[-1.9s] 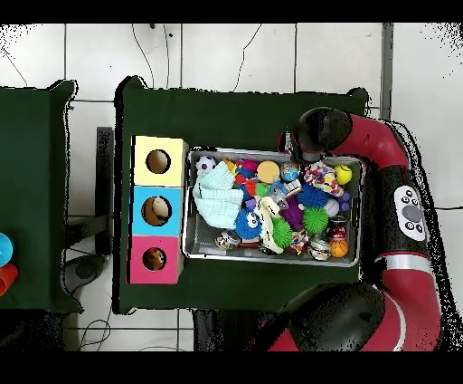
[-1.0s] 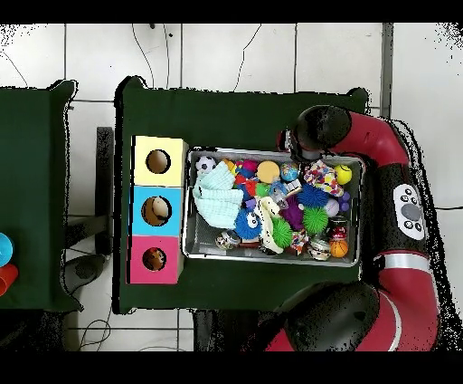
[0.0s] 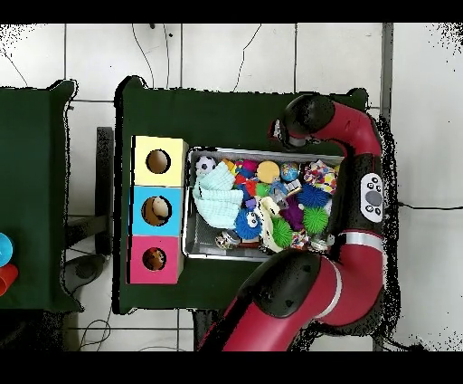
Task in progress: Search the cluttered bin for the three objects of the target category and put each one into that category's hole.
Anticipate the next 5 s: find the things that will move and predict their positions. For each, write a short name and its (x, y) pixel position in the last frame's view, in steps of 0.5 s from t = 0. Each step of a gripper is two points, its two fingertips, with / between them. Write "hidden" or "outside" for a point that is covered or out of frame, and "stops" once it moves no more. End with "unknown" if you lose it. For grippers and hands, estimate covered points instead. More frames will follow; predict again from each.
robot gripper: (270, 141)/(284, 147) (270, 136)/(283, 143) (270, 132)/(283, 140) (270, 131)/(283, 139) (271, 131)/(283, 139) (269, 133)/(282, 141) (268, 140)/(282, 147) (269, 146)/(284, 151) (265, 137)/(283, 141) (258, 132)/(278, 135) (256, 138)/(275, 141)

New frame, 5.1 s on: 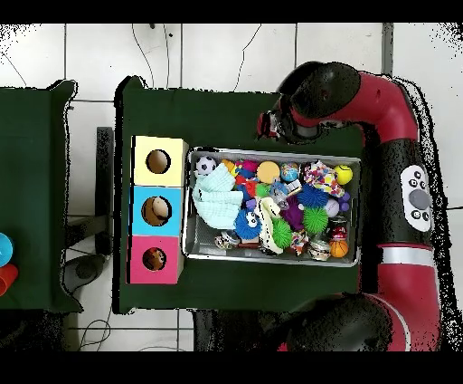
multicolored polka-dot cloth: (323, 178) (323, 178) (323, 178) (323, 178) (323, 178) (326, 181) (329, 187) (332, 191) stops
blue globe ball: (289, 172) (289, 172) (289, 172) (289, 172) (290, 172) (295, 172) (302, 174) stops
robot gripper: (255, 139)/(274, 143) (257, 150)/(274, 154) (257, 155)/(273, 159) (258, 158)/(274, 162) (262, 160)/(278, 165) (272, 162)/(287, 168) (288, 163)/(303, 169) (302, 167)/(317, 174) stops

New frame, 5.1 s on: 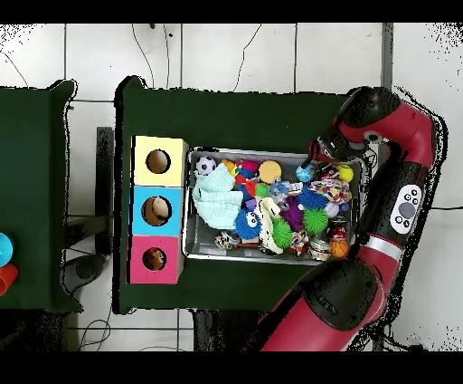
robot gripper: (302, 167)/(316, 174) (313, 162)/(328, 168) (324, 159)/(341, 164) (331, 158)/(349, 164) (319, 171)/(336, 175) (305, 179)/(322, 182) (301, 182)/(318, 185) (301, 183)/(318, 186) (302, 184)/(318, 187) (300, 189)/(317, 192) (297, 198)/(313, 201)

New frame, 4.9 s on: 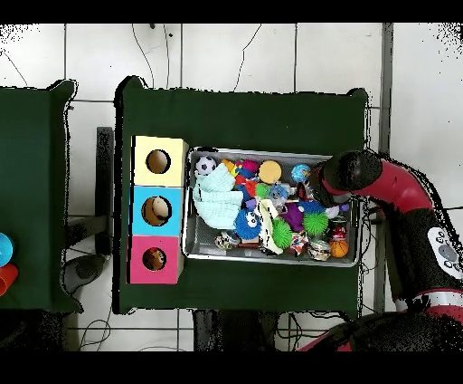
robot gripper: (298, 198)/(315, 201) (291, 200)/(308, 203) (291, 200)/(309, 203) (300, 206)/(317, 210) (309, 216)/(326, 221) (312, 218)/(328, 229) (310, 215)/(327, 226) (307, 216)/(323, 224) (306, 223)/(322, 229) (308, 224)/(324, 231) (312, 223)/(327, 232)

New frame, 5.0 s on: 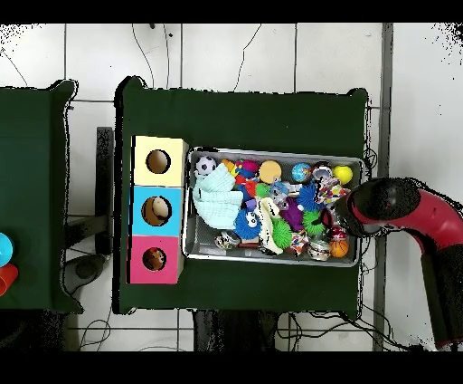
robot gripper: (312, 223)/(327, 232) (311, 219)/(326, 224) (317, 202)/(328, 207) (318, 182)/(334, 186) (317, 180)/(334, 184) (310, 188)/(327, 192) (305, 195)/(323, 198) stops

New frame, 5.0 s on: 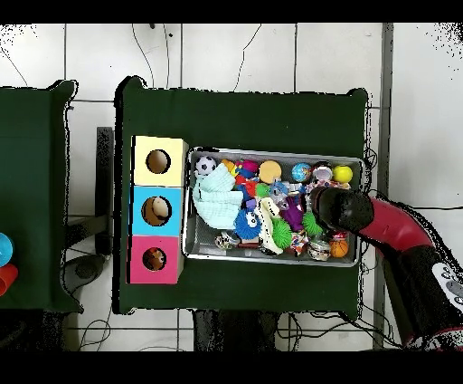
multicolored polka-dot cloth: (328, 193) (328, 193) (328, 193) (325, 193) (324, 193) (324, 193) (319, 193) (307, 193) hidden hidden hidden
robot gripper: (307, 197)/(324, 199) (309, 195)/(324, 198) (313, 195)/(322, 196) (312, 194)/(316, 195) (313, 194)/(317, 195) (312, 194)/(316, 195) (306, 193)/(311, 194) (288, 190)/(293, 191) (264, 185)/(269, 185) (240, 185)/(244, 186) (215, 186)/(220, 187)

